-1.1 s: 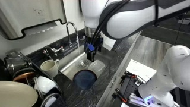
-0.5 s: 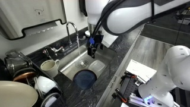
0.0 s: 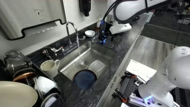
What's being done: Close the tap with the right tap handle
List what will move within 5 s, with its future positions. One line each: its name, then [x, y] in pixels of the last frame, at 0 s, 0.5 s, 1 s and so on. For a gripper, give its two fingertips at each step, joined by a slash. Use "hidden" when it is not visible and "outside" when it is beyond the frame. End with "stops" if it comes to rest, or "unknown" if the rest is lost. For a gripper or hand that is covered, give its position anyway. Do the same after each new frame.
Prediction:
black robot gripper: [102, 44]/[112, 42] [101, 40]/[111, 40] [100, 36]/[111, 38] [97, 34]/[106, 37] [93, 34]/[100, 36] [89, 34]/[93, 35] [87, 35]/[89, 36] [86, 36]/[87, 37] [84, 36]/[86, 37] [83, 36]/[84, 37] [82, 36]/[84, 37]

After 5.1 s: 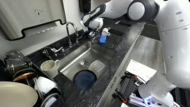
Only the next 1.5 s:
black robot gripper: [82, 36]/[84, 37] [84, 37]/[85, 38] [85, 38]/[87, 39] [88, 40]/[89, 40]

